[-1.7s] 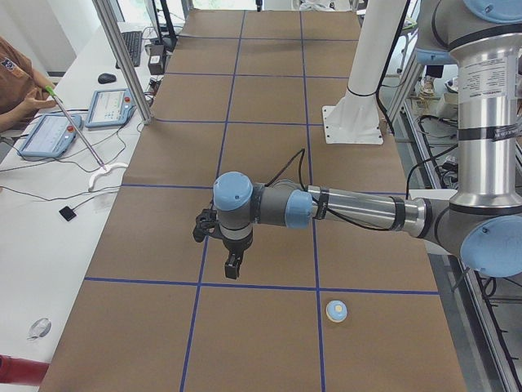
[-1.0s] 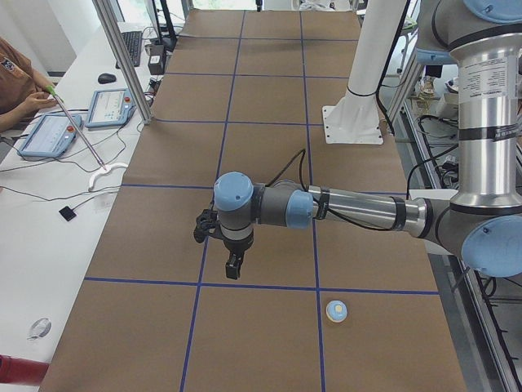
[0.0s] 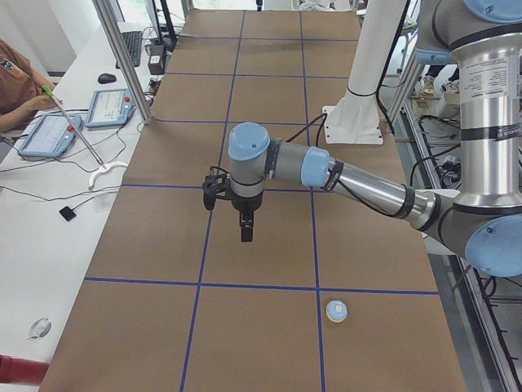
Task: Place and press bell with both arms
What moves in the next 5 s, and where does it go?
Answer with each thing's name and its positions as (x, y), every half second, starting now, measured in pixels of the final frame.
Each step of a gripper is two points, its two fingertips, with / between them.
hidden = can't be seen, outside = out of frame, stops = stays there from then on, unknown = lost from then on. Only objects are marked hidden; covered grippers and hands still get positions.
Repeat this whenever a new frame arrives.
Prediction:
robot's left gripper: (246, 240)/(246, 214) (286, 222)/(271, 200) (303, 223)/(281, 209) (322, 239)/(296, 234) (335, 268)/(307, 269) (339, 280)/(312, 285) (336, 289)/(310, 294) (341, 297)/(315, 303) (346, 301)/(320, 308) (350, 304)/(324, 311) (351, 308)/(325, 314)

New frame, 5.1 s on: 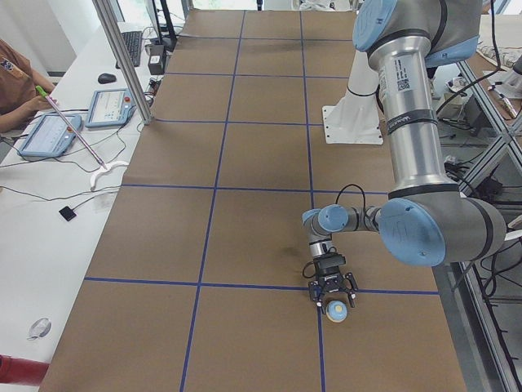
small blue bell: (336, 311) (336, 311) (339, 312) (342, 313) (339, 314) (322, 317) (306, 319) (256, 283) (207, 238) (209, 194) (211, 149)
robot's left gripper: (351, 308)/(325, 314) (352, 307)/(326, 312) (355, 310)/(328, 315) (355, 314)/(331, 319) (357, 321)/(338, 325) (364, 330)/(344, 334) (327, 332)/(306, 333) (258, 300)/(240, 298) (202, 246)/(188, 239) (183, 195)/(177, 185) (198, 153)/(199, 142)

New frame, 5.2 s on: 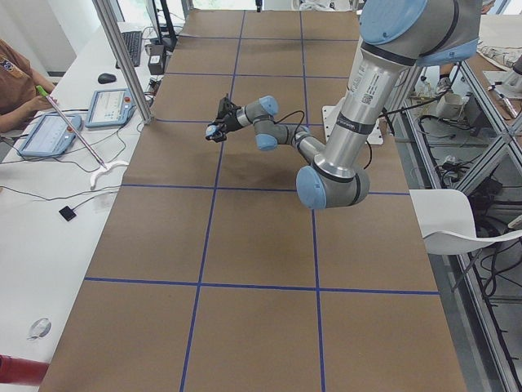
small blue bell: (212, 131) (221, 123) (230, 115) (236, 111) (240, 113) (243, 114) stops
robot's left gripper: (207, 138)/(209, 128) (217, 113)/(222, 104) (224, 112)/(229, 104) (231, 114)/(236, 106) (233, 114)/(238, 107) (234, 114)/(240, 106) (235, 109)/(242, 98) (225, 96)/(233, 84) (203, 112)/(211, 99) (192, 139)/(201, 123) (183, 170)/(194, 152)
robot's right gripper: (260, 15)/(262, 9) (260, 15)/(262, 9) (260, 16)/(262, 10) (260, 16)/(262, 10) (260, 16)/(262, 10) (260, 16)/(262, 10) (259, 16)/(261, 10) (255, 15)/(257, 9) (247, 16)/(247, 11) (237, 39)/(238, 33) (240, 69)/(243, 62)

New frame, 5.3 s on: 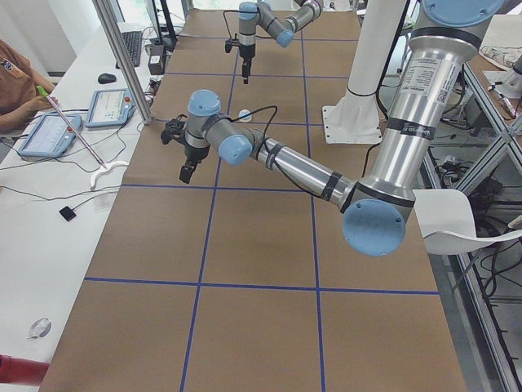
robot's left gripper: (186, 181)/(198, 163) (190, 190)/(202, 172) (200, 198)/(211, 179) (204, 203)/(216, 185) (204, 203)/(216, 185) (204, 204)/(216, 186) (204, 204)/(216, 186) (204, 204)/(216, 186) (204, 205)/(216, 187) (204, 225)/(218, 205) (203, 249)/(215, 224)
robot's right gripper: (246, 84)/(248, 77) (244, 99)/(246, 94) (245, 104)/(246, 101) (242, 108)/(243, 106) (241, 108)/(241, 107) (241, 108)/(241, 108) (243, 110)/(243, 110) (242, 109)/(242, 109) (242, 94)/(243, 92) (245, 65)/(246, 58) (247, 38)/(247, 30)

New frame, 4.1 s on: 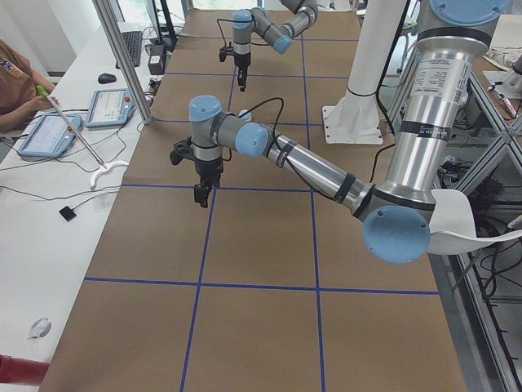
robot's left gripper: (205, 207)/(217, 189) (203, 230)/(217, 210) (203, 251)/(215, 226) (217, 274)/(226, 247) (224, 282)/(232, 253) (226, 286)/(234, 257) (225, 288)/(233, 260) (226, 290)/(237, 262) stops
robot's right gripper: (243, 91)/(244, 87) (245, 60)/(246, 52) (247, 35)/(248, 27) (252, 23)/(255, 15) (256, 17)/(258, 12) (260, 11)/(262, 6) (266, 10)/(267, 4) stops

